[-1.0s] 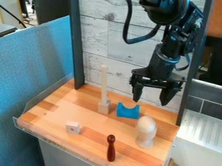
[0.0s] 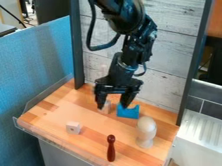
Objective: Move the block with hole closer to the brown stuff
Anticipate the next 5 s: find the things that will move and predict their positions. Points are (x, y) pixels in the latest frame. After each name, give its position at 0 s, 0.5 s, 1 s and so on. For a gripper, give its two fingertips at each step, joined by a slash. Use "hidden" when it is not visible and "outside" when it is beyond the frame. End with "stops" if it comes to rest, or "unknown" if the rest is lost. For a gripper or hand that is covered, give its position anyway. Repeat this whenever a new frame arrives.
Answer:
small wooden block with hole: (73, 128) (73, 128) (73, 128) (73, 128) (73, 128) (73, 128) (67, 132) (66, 132) (66, 133) stops
black robot gripper: (100, 109)/(124, 108) (86, 117)/(109, 113) (73, 126)/(95, 119) (60, 134)/(80, 124) (58, 133)/(77, 122) (60, 134)/(78, 123) (63, 138)/(81, 128) (64, 137)/(84, 129) (60, 139)/(80, 131) (55, 137)/(77, 130) (56, 135)/(75, 130)

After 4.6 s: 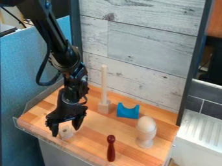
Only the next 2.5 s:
small wooden block with hole: (66, 133) (64, 133) (62, 133) (60, 135) (60, 134) (63, 134)
black robot gripper: (54, 137)/(76, 130) (57, 135)/(74, 130) (59, 134)/(72, 131) (54, 136)/(75, 131) (54, 136)/(76, 131) (58, 136)/(80, 130)

